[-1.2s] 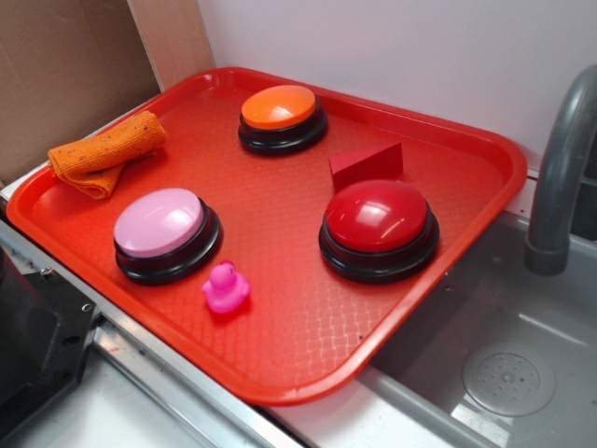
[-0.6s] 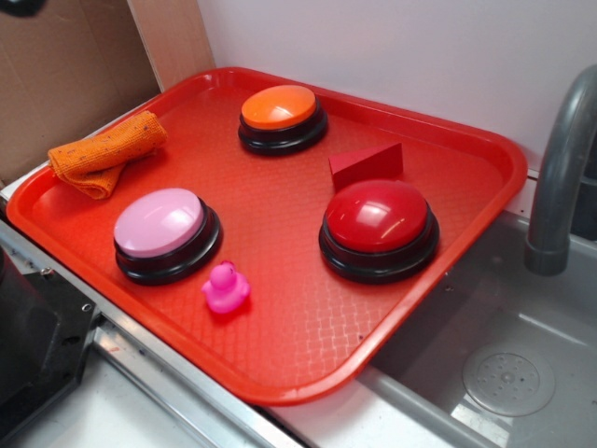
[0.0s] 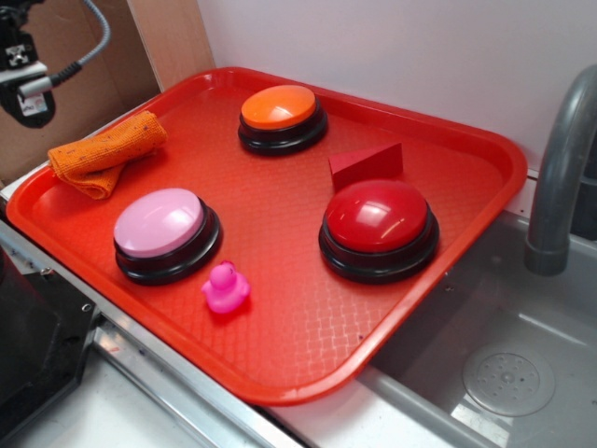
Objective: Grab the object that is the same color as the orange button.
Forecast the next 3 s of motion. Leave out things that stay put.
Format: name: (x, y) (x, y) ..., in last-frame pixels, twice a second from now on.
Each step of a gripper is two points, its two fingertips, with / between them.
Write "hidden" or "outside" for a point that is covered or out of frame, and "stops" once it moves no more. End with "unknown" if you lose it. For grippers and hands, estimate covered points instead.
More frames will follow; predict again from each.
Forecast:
orange folded cloth: (107, 153) (107, 153) (107, 153) (106, 154) (103, 160) (117, 151) (93, 108)
robot's right gripper: (18, 95)/(45, 118) (69, 114)/(84, 135) (97, 107)/(124, 136) (99, 128)/(124, 163) (97, 165)/(117, 190) (121, 177)/(130, 189) (86, 125)/(94, 133)

